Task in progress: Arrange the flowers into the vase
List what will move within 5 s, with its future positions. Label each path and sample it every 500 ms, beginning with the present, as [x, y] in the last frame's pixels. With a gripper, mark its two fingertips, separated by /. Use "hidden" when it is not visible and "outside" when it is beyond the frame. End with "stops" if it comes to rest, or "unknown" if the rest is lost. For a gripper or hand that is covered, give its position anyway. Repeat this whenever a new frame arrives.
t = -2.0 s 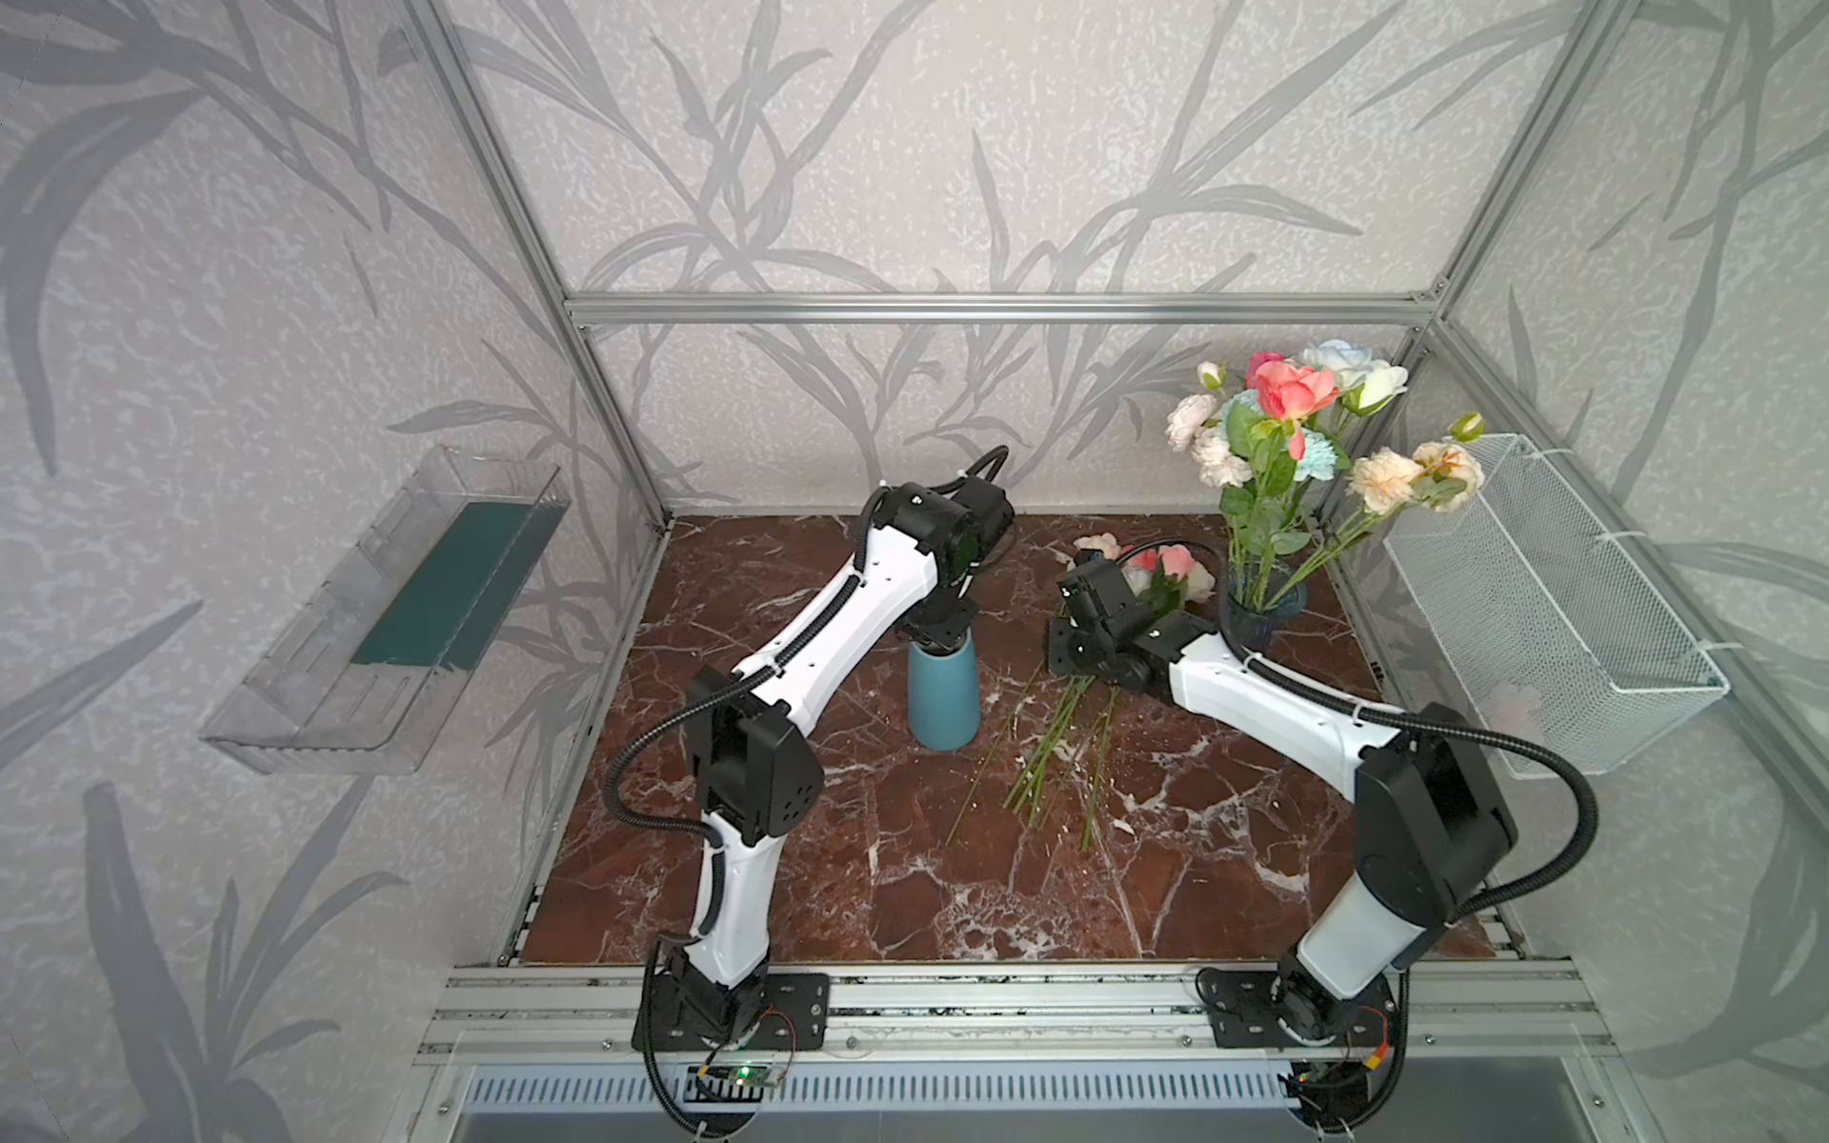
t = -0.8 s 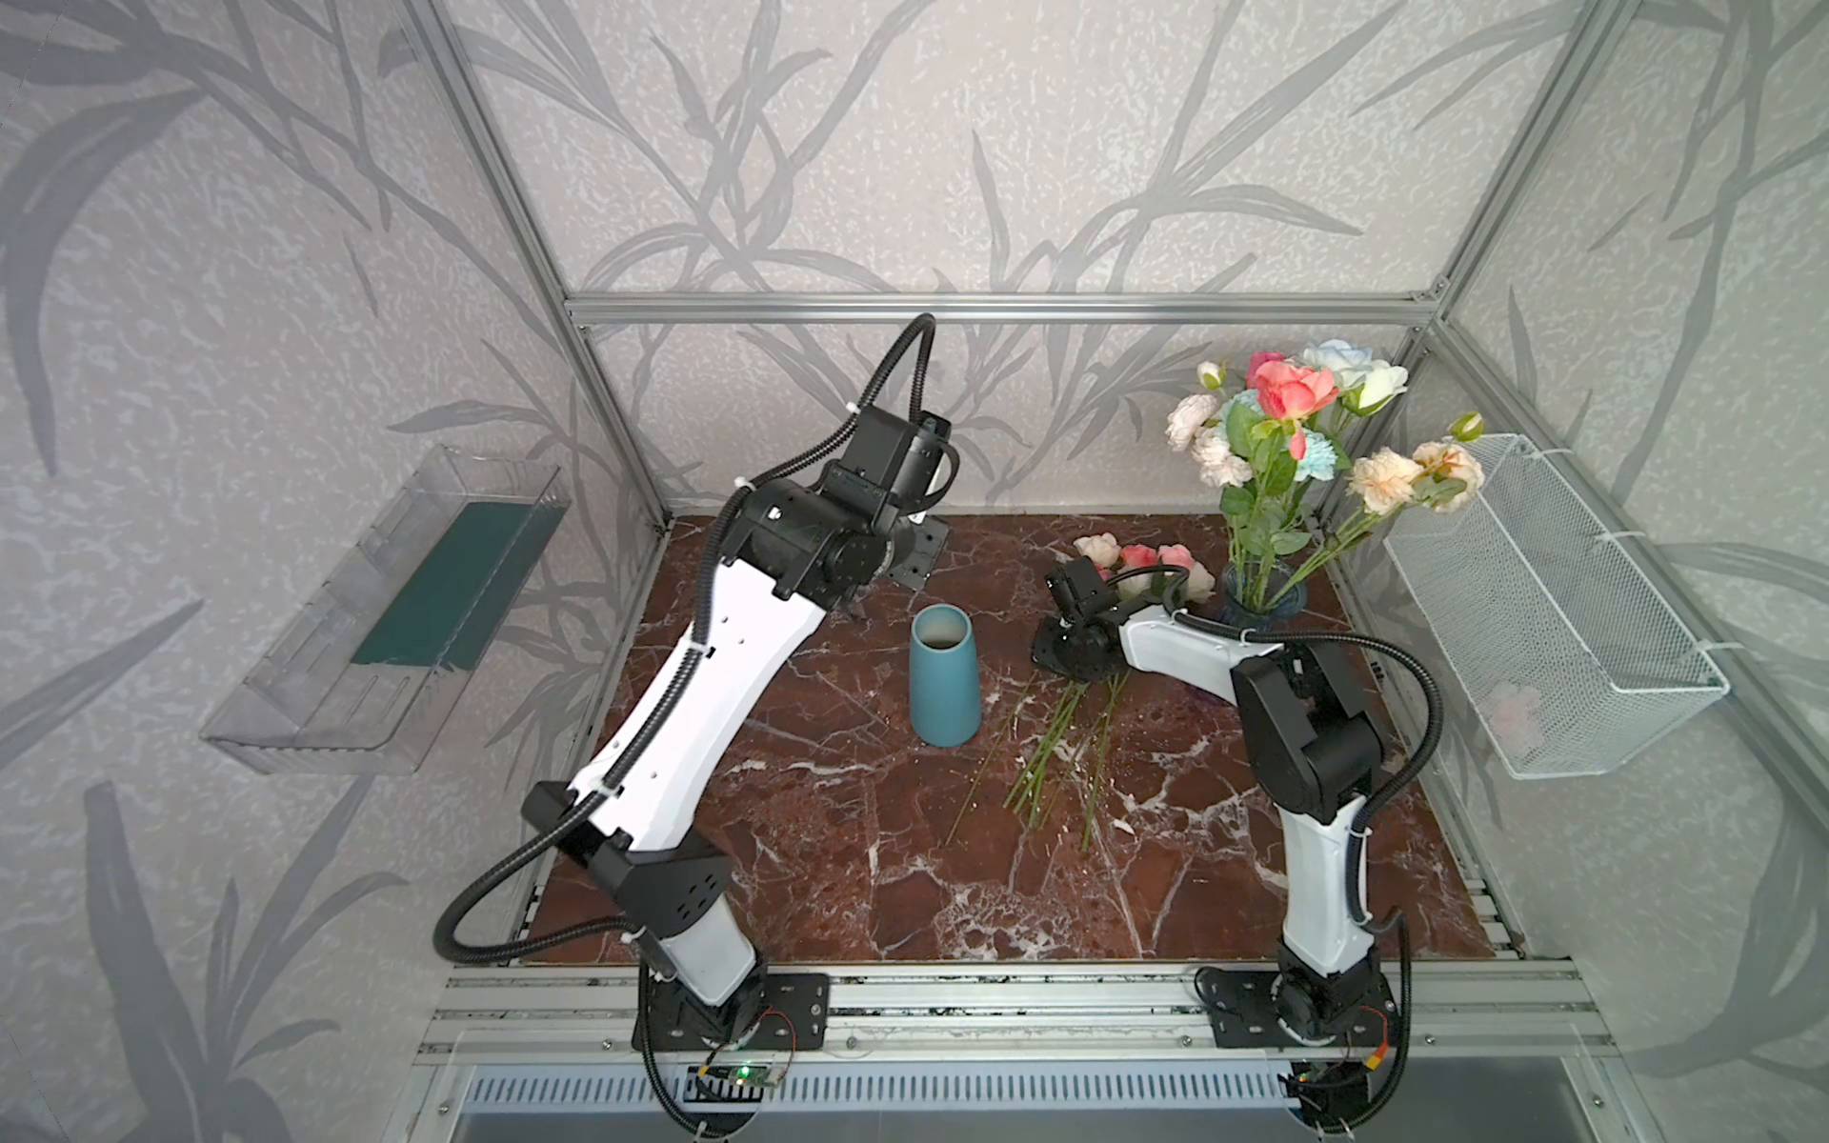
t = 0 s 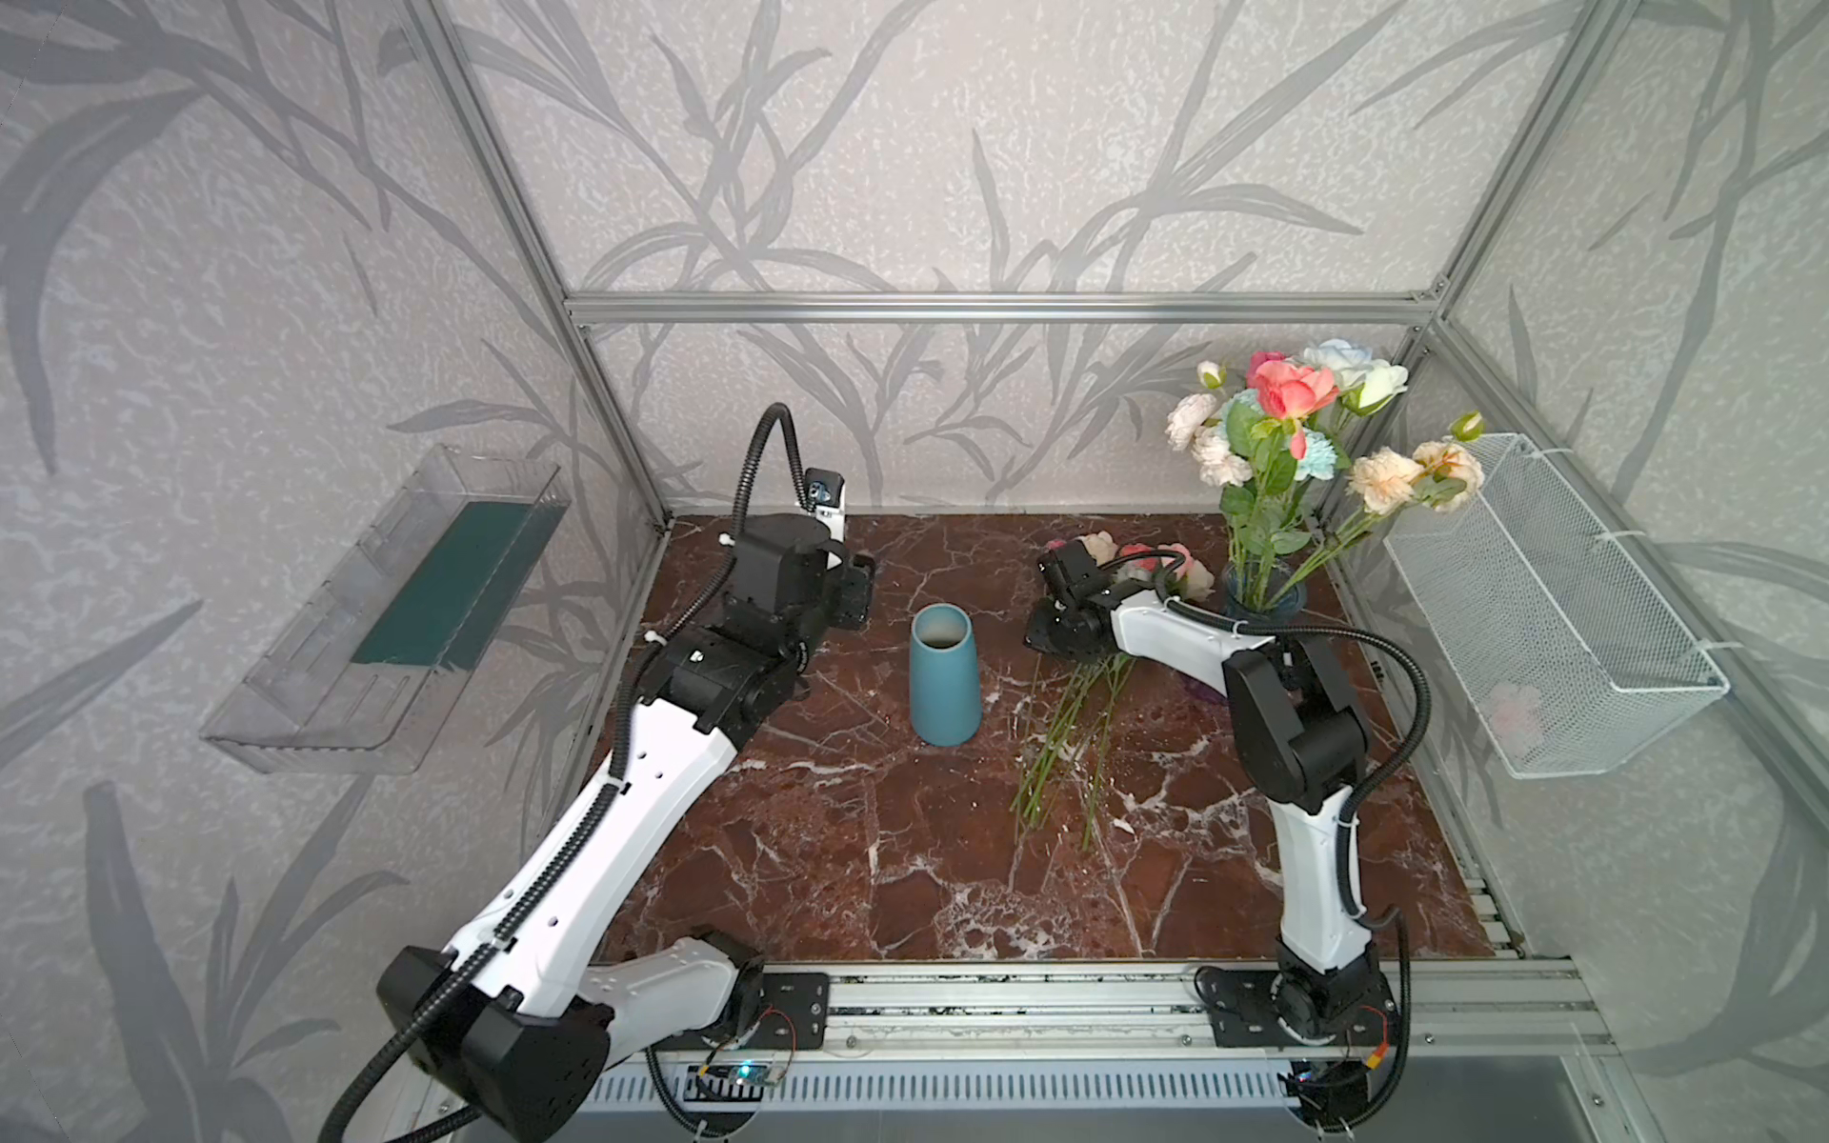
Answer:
hot pink rose: [1049, 669] [1040, 580] [1040, 549] [1054, 554] [1066, 569] [1003, 463] [966, 349] [958, 505] [957, 526] stops
robot's left gripper: [814, 545]/[866, 556] [851, 551]/[900, 563] [977, 600]/[1008, 622] [1034, 643]/[1041, 653] [1040, 657]/[1040, 657] [991, 558]/[991, 558] [943, 440]/[943, 440] [924, 547]/[940, 552] [870, 547]/[909, 557] [788, 589]/[834, 585] [852, 589]/[891, 593]
robot's right gripper: [1041, 639]/[1041, 639] [1028, 572]/[1028, 572] [1042, 568]/[1042, 568] [1032, 586]/[1032, 586] [1043, 598]/[1043, 598] [1107, 624]/[1135, 620] [1155, 662]/[1184, 660] [1098, 662]/[1141, 658] [1113, 673]/[1150, 668] [1127, 684]/[1142, 684] [1099, 695]/[1110, 696]

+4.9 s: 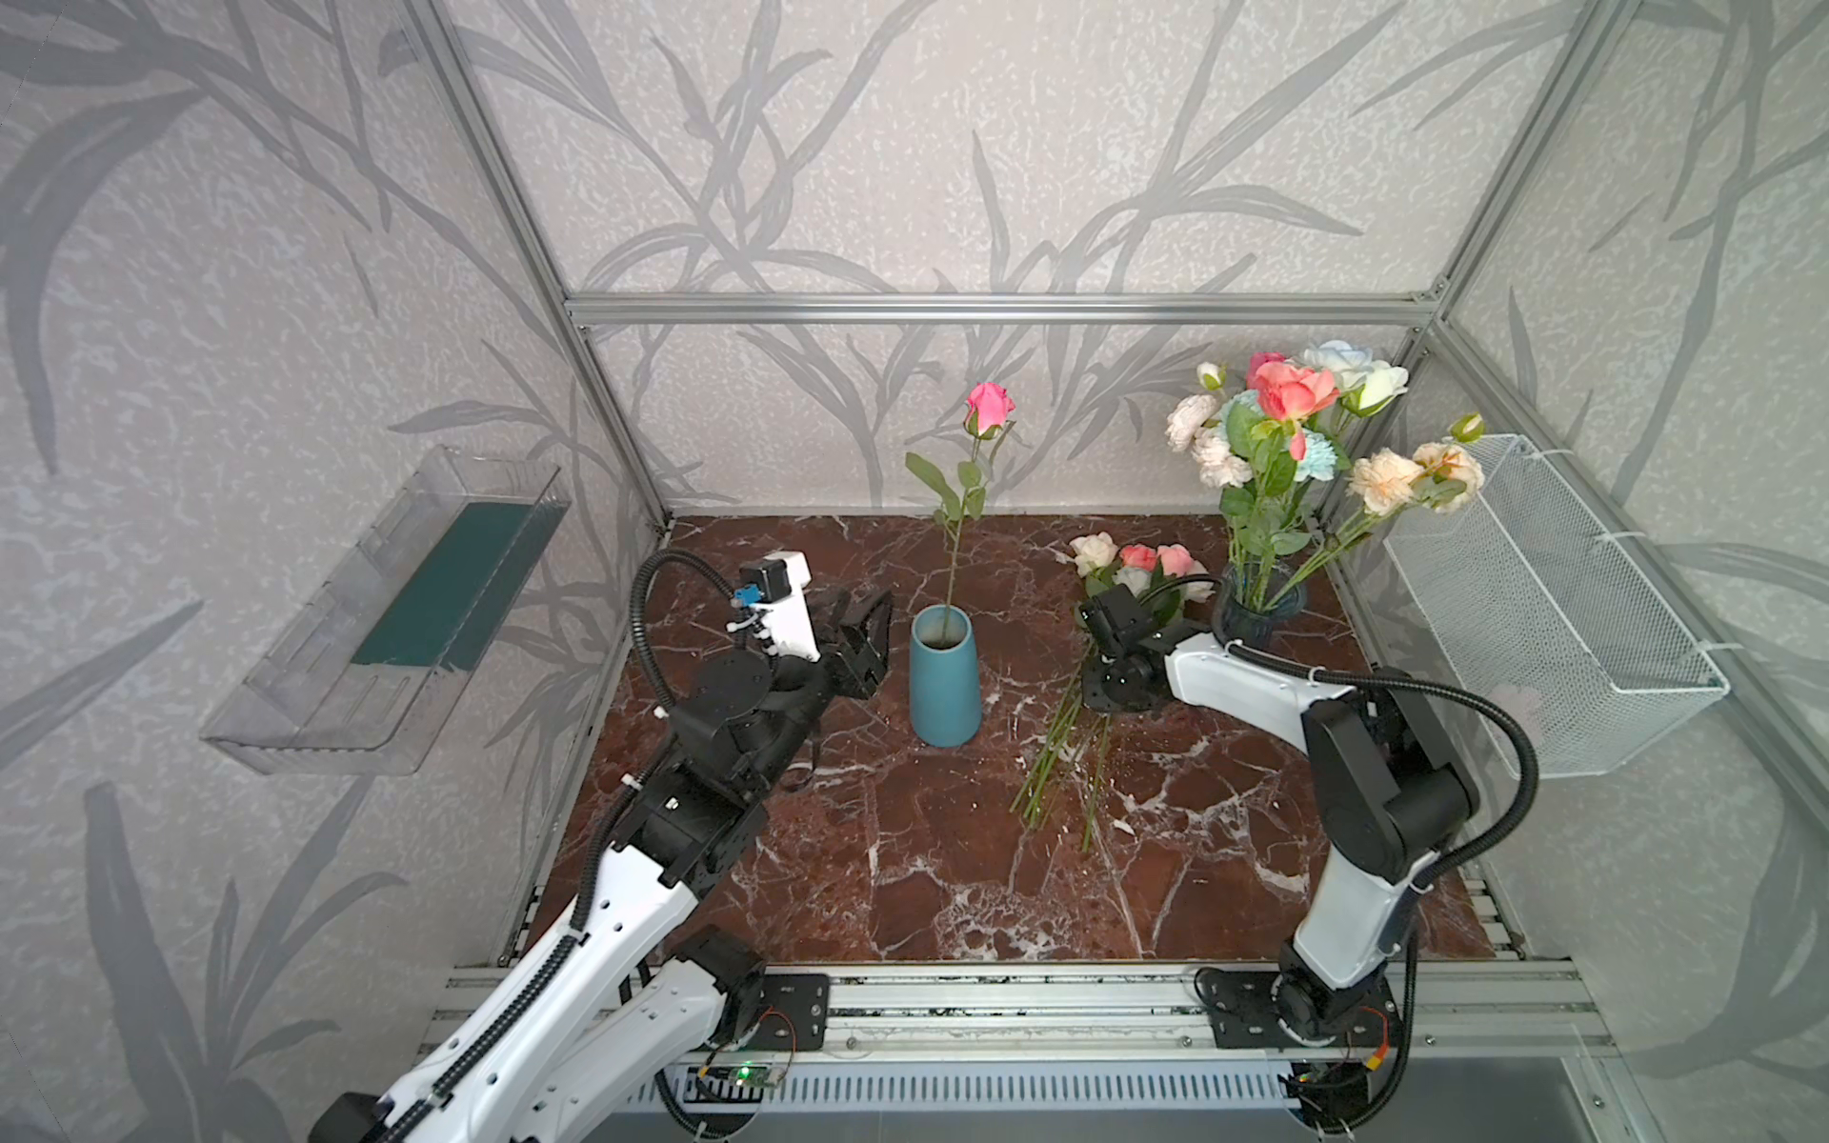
pale blue-white rose: [1109, 700] [1113, 700] [1113, 699] [1112, 697] [1100, 677] [1112, 613] [1051, 589] [1028, 579] [992, 505] [962, 480] [951, 551]
robot's left gripper: [850, 590]/[889, 593] [859, 590]/[897, 595] [866, 592]/[903, 597] [868, 593]/[905, 597] [878, 595]/[914, 600] [982, 631]/[1009, 653] [1038, 679]/[1058, 707] [1046, 687]/[1046, 687] [970, 560]/[971, 560] [934, 520]/[935, 520] [932, 564]/[944, 568]
robot's right gripper: [1100, 690]/[1114, 691] [1103, 701]/[1114, 701] [1109, 708]/[1121, 709] [1118, 699]/[1121, 699] [1101, 685]/[1103, 685] [1120, 636]/[1121, 636] [1043, 637]/[1044, 636] [1024, 630]/[1026, 628] [1102, 626]/[1127, 615] [1133, 648]/[1160, 638] [1123, 656]/[1153, 646]

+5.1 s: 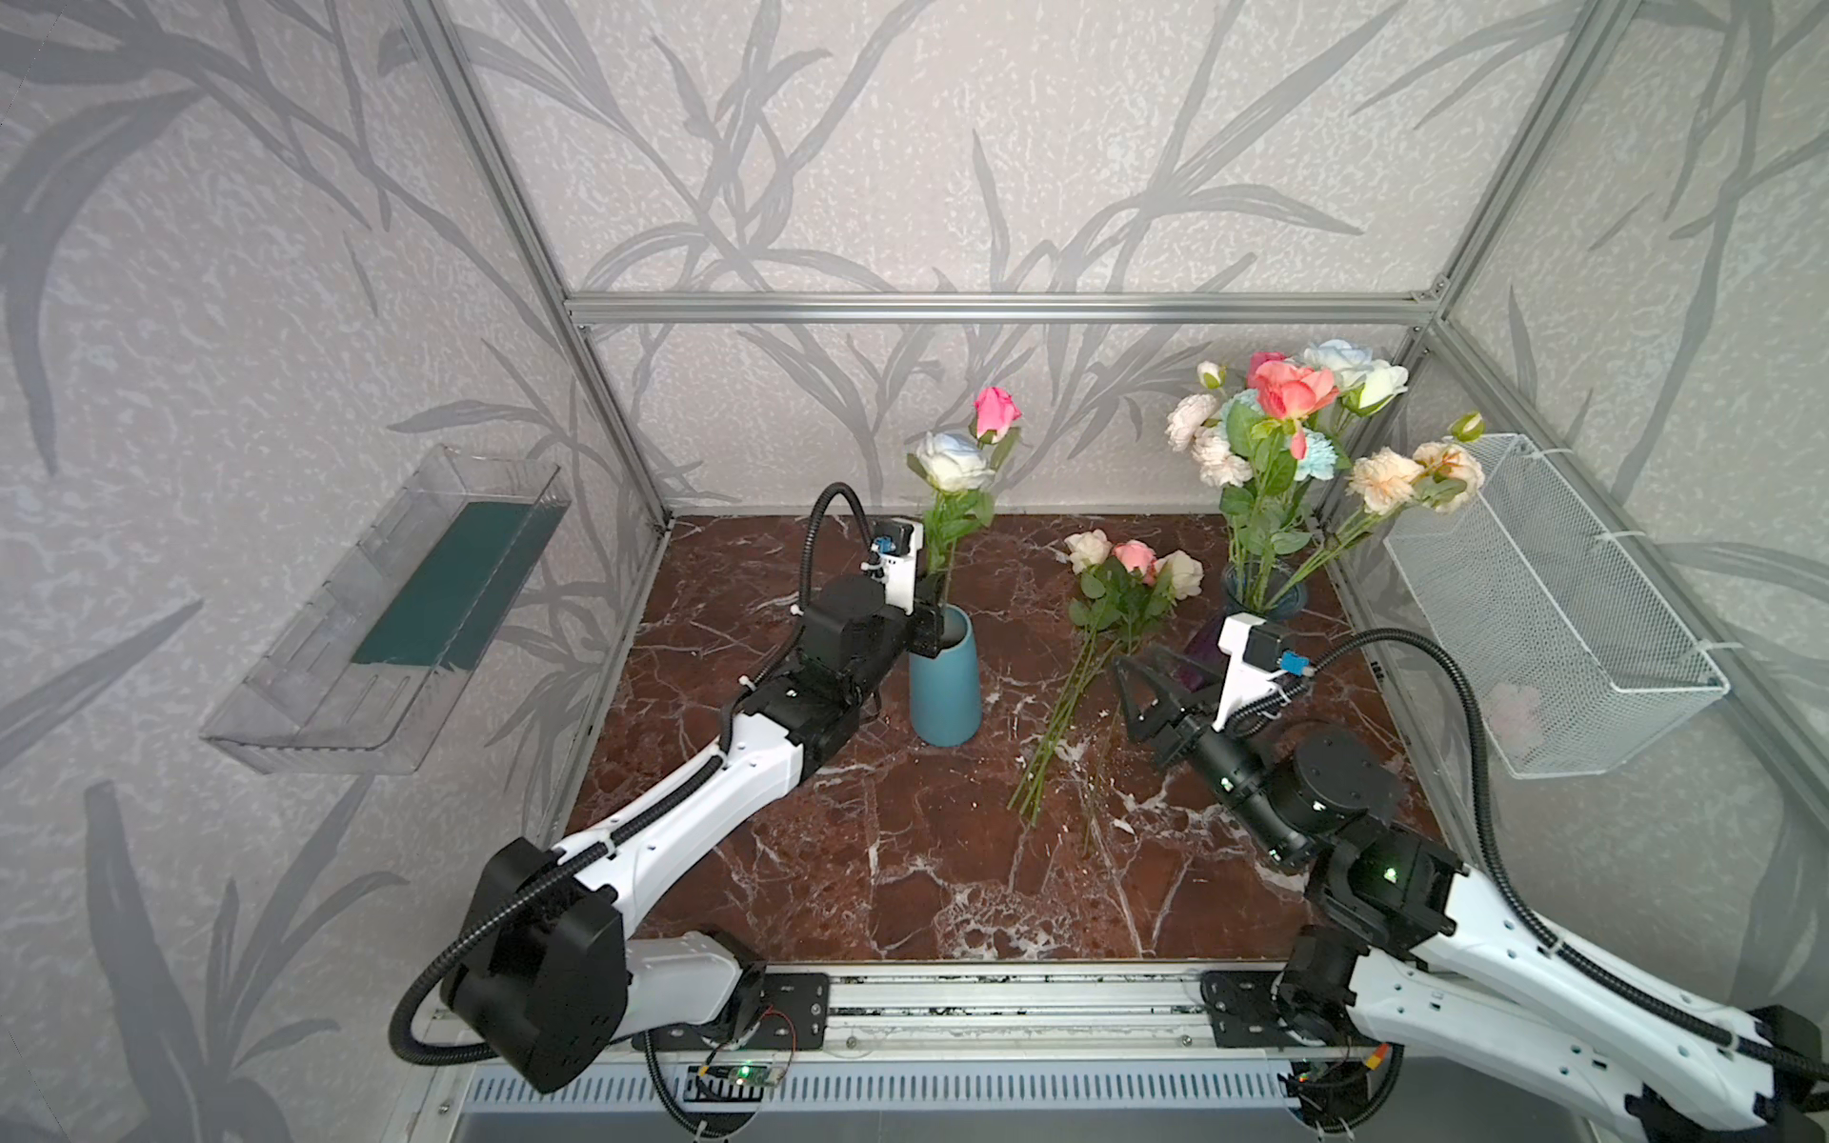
light pink rose: [1092, 660] [1092, 660] [1092, 660] [1092, 660] [1092, 660] [1105, 644] [1082, 630] [1072, 533] [999, 410] [964, 449] [927, 526]
robot's left gripper: [928, 571]/[944, 576] [890, 570]/[930, 581] [803, 590]/[849, 589] [828, 594]/[872, 595] [837, 593]/[880, 596] [843, 594]/[884, 598] [856, 593]/[911, 602] [840, 590]/[901, 597] [724, 577]/[785, 557] stops
robot's right gripper: [1118, 656]/[1149, 647] [1114, 653]/[1150, 649] [1126, 665]/[1160, 669] [1110, 675]/[1136, 681] [1118, 685]/[1124, 687] [1123, 665]/[1124, 666] [1081, 649]/[1081, 649] [1064, 581]/[1065, 580] [991, 443]/[993, 442] [958, 490]/[960, 489] [938, 564]/[959, 556]

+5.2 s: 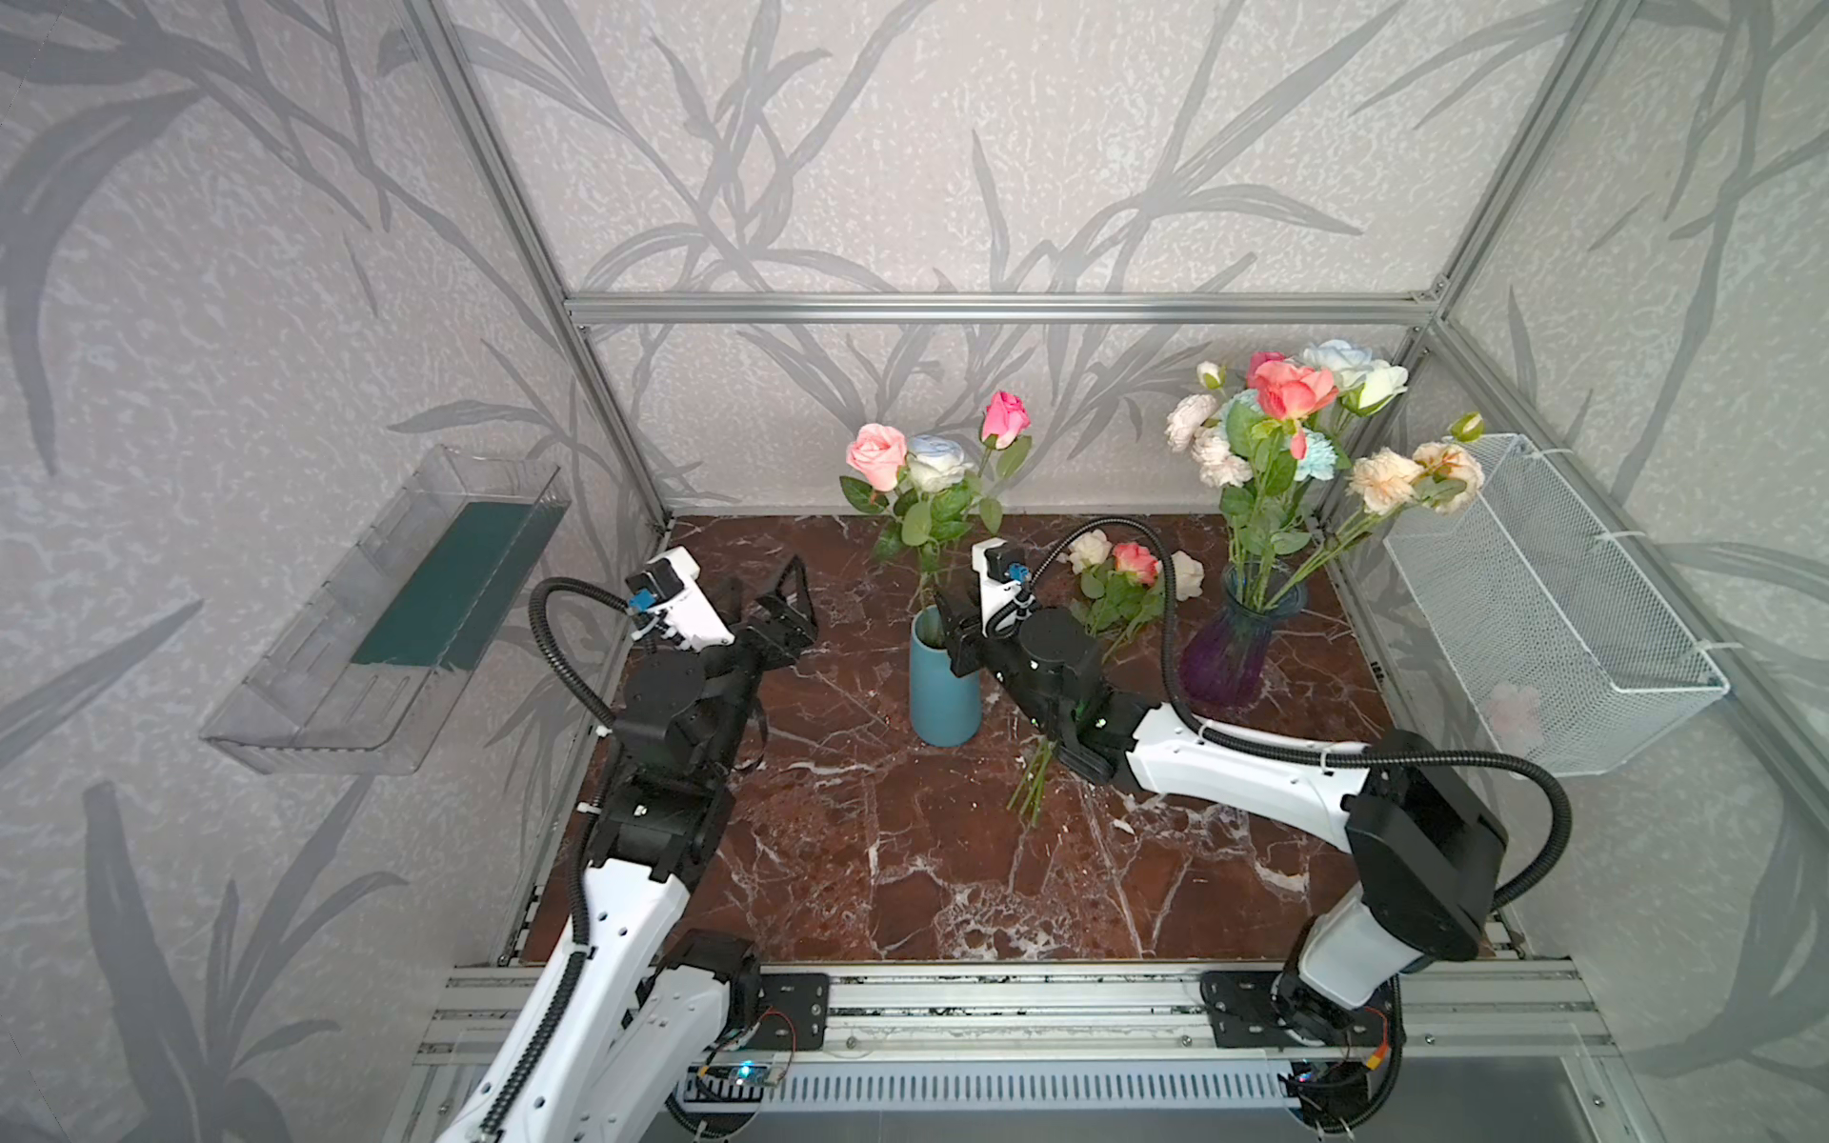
coral rose: [1086, 663] [1086, 663] [1086, 663] [1086, 663] [1086, 663] [1084, 663] [1072, 661] [1051, 637] [1056, 573] [1085, 477] [1036, 365]
robot's left gripper: [739, 577]/[795, 560] [748, 577]/[802, 561] [870, 597]/[915, 606] [972, 643]/[1008, 668] [973, 644]/[1010, 669] [972, 642]/[1008, 666] [970, 641]/[1007, 665] [965, 639]/[1004, 664] [926, 622]/[972, 647] [750, 597]/[815, 581] [739, 603]/[799, 580]
robot's right gripper: [938, 587]/[963, 578] [979, 586]/[1008, 576] [1090, 635]/[1116, 636] [1078, 659]/[1088, 660] [1068, 638]/[1082, 642] [1066, 649]/[1080, 653] [1066, 652]/[1067, 652] [1026, 607]/[1026, 608] [1050, 596]/[1050, 596] [1072, 518]/[1073, 518] [998, 431]/[999, 431]

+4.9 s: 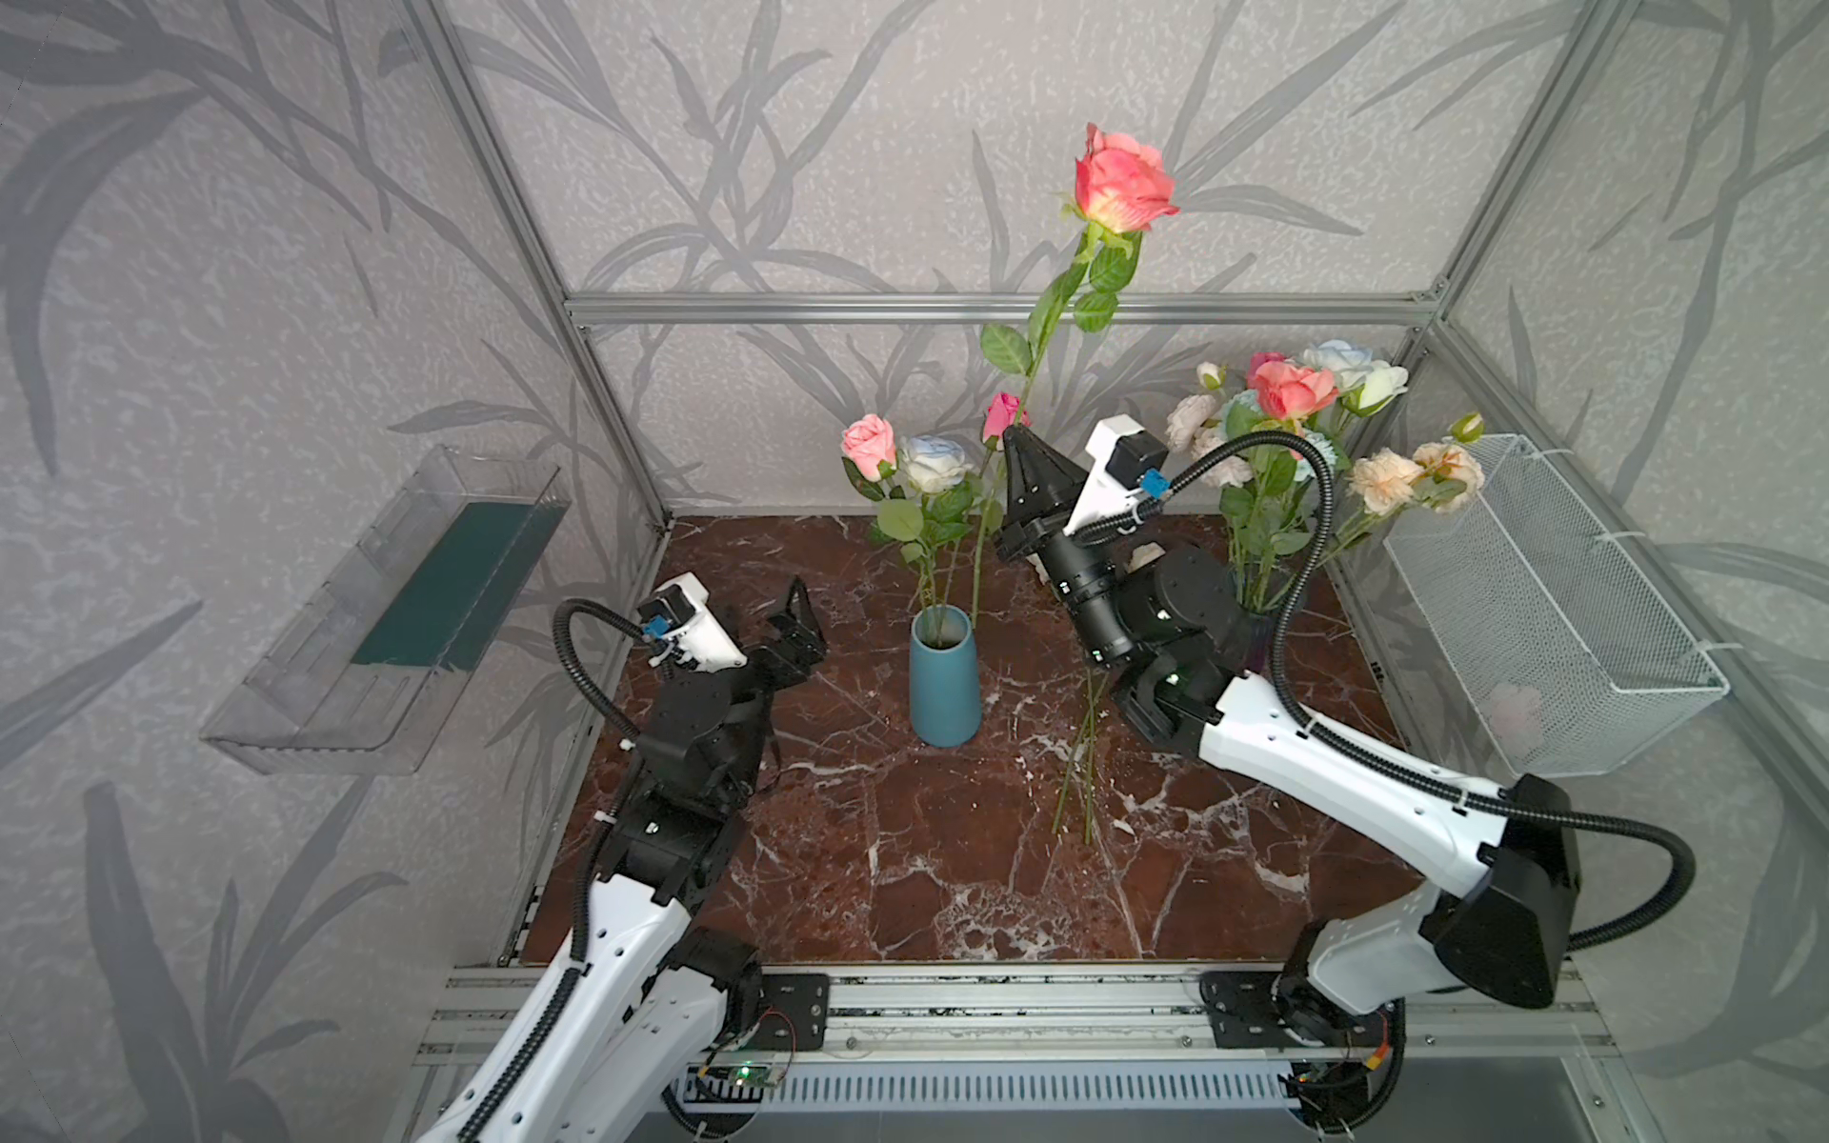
coral rose: [1046, 349] [997, 429] [977, 520] [989, 531] stops
robot's left gripper: [735, 603]/[796, 580] [745, 599]/[804, 578] [755, 597]/[812, 577] [760, 597]/[816, 578] [780, 598]/[830, 582] [951, 656]/[992, 663] [991, 666]/[1030, 684] stops
robot's right gripper: [1013, 432]/[1013, 432] [973, 480]/[974, 479] [953, 562]/[964, 560] [963, 584]/[989, 577] [1004, 603]/[1032, 594] [1102, 660]/[1110, 659] [1070, 653]/[1085, 653] [1073, 663]/[1086, 663] [1082, 657]/[1095, 657] [1090, 660]/[1092, 660] [1081, 643]/[1081, 643]

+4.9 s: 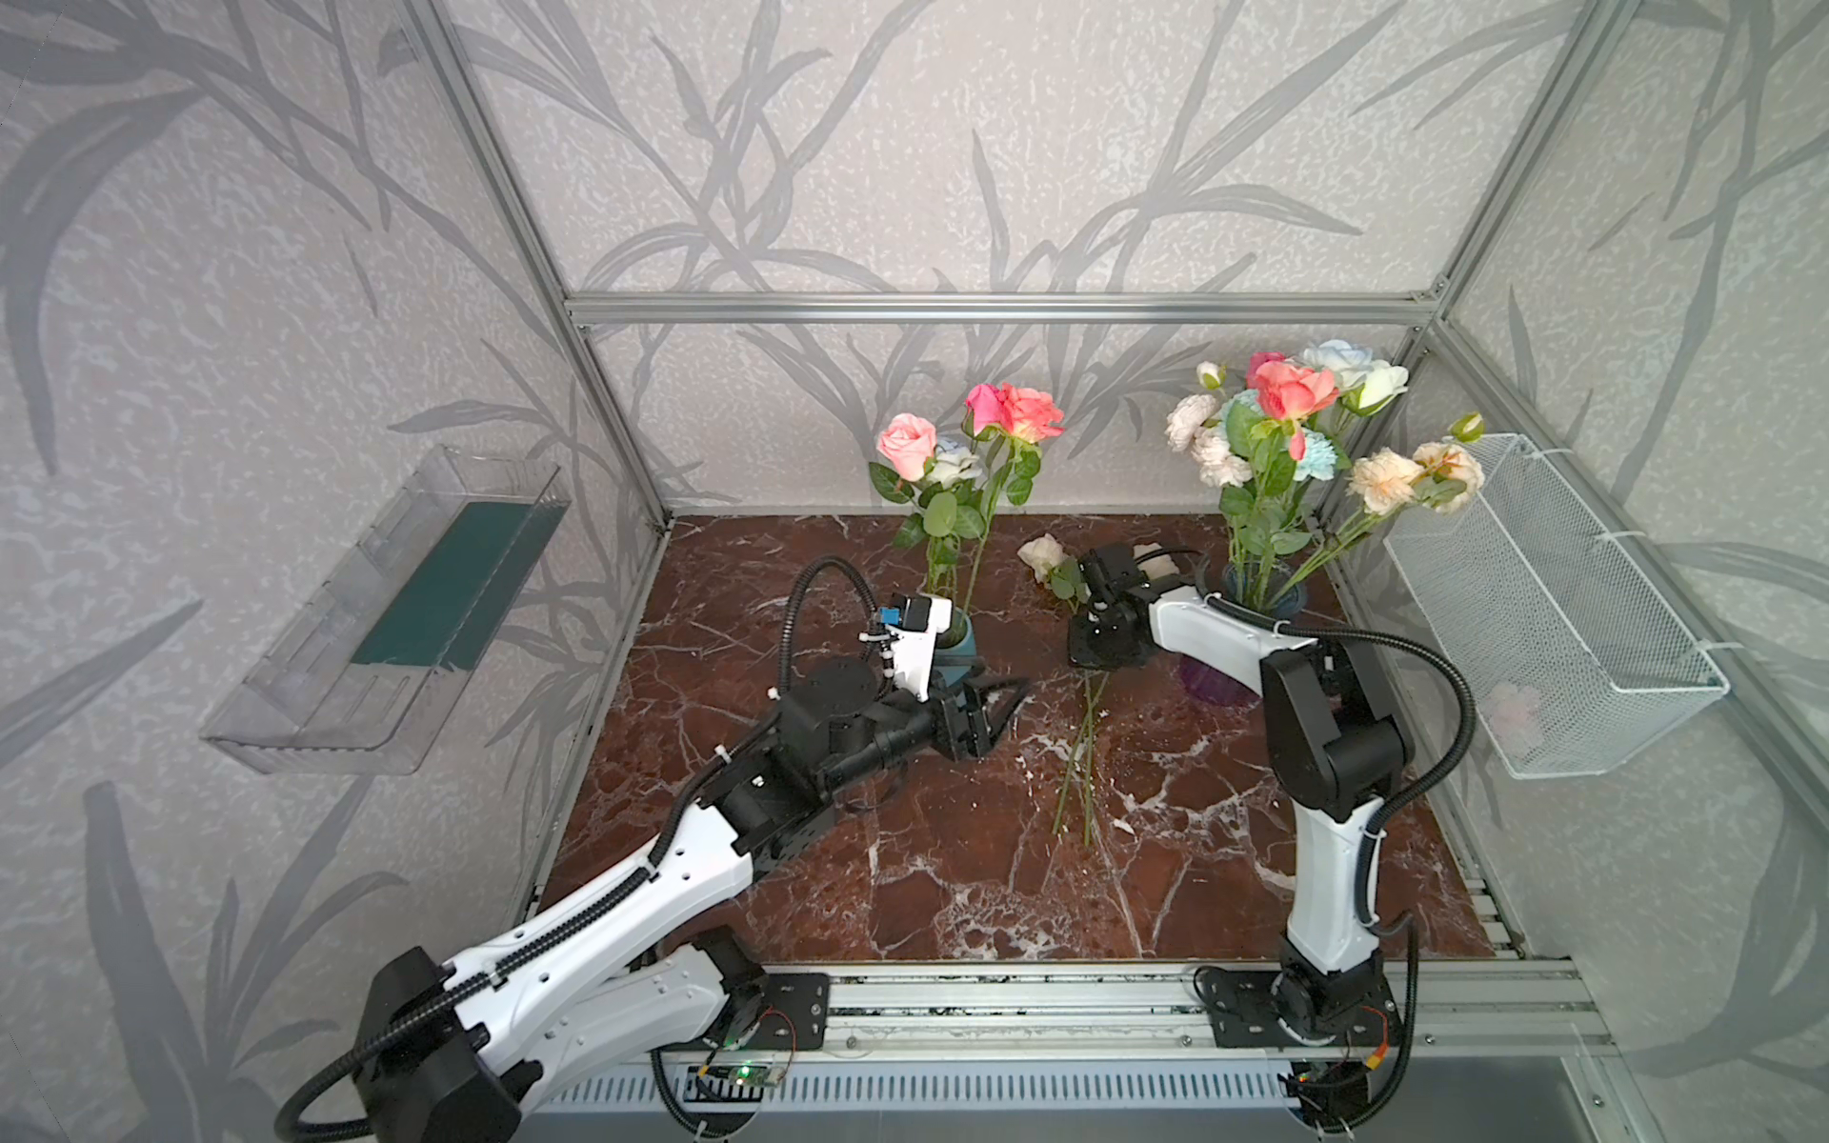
cream rose: [1075, 672] [1076, 644] [1082, 647] [1073, 683] [1034, 749] [1026, 726] [1026, 726] [1040, 726] [1081, 714] [1091, 694] [1086, 697]
robot's left gripper: [987, 663]/[1028, 682] [982, 659]/[1024, 680] [1001, 672]/[1041, 695] [1060, 711]/[1090, 734] [1088, 729]/[1110, 744] [1015, 662]/[1049, 692] [905, 630]/[959, 648] [904, 630]/[958, 647] [926, 637]/[979, 658] [1009, 683]/[1050, 712] [1059, 714]/[1071, 724]
robot's right gripper: [1082, 656]/[1082, 656] [1085, 622]/[1085, 622] [1088, 620]/[1088, 620] [1102, 674]/[1102, 674] [1116, 669]/[1116, 669] [1080, 682]/[1101, 684] [994, 698]/[1021, 695] [1017, 675]/[1018, 675] [1048, 659]/[1049, 659] [1098, 637]/[1098, 638] [1059, 660]/[1059, 660]

